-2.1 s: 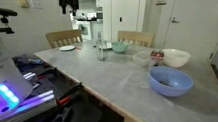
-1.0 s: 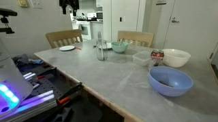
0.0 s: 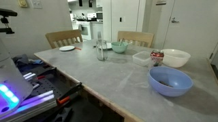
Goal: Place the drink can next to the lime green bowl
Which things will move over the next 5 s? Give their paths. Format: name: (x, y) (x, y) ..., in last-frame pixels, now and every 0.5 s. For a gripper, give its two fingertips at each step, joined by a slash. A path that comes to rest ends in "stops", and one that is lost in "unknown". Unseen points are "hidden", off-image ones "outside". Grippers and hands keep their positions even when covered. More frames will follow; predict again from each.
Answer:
gripper: (91, 7)/(82, 6) (104, 3)/(93, 3) (119, 1)/(107, 1) (135, 4)/(121, 4) (151, 11)/(136, 11) (156, 14)/(140, 13) (161, 26)/(144, 26) (167, 38)/(149, 37) (171, 42)/(153, 40) (169, 50)/(152, 46) (167, 53)/(150, 49)

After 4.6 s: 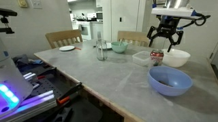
pink drink can: (156, 61) (156, 61) (156, 61) (156, 60) (157, 60) (159, 51) (152, 39) (143, 36) (134, 37) (129, 39) (128, 43)
gripper: (168, 52)/(151, 47) (168, 53)/(151, 48) (168, 55)/(152, 50) (166, 57)/(152, 53) (166, 57)/(154, 54) (167, 46)/(155, 45) (160, 30)/(149, 31) (148, 28)/(138, 29) (137, 31)/(129, 31) (133, 34)/(126, 34) (131, 37)/(125, 37)

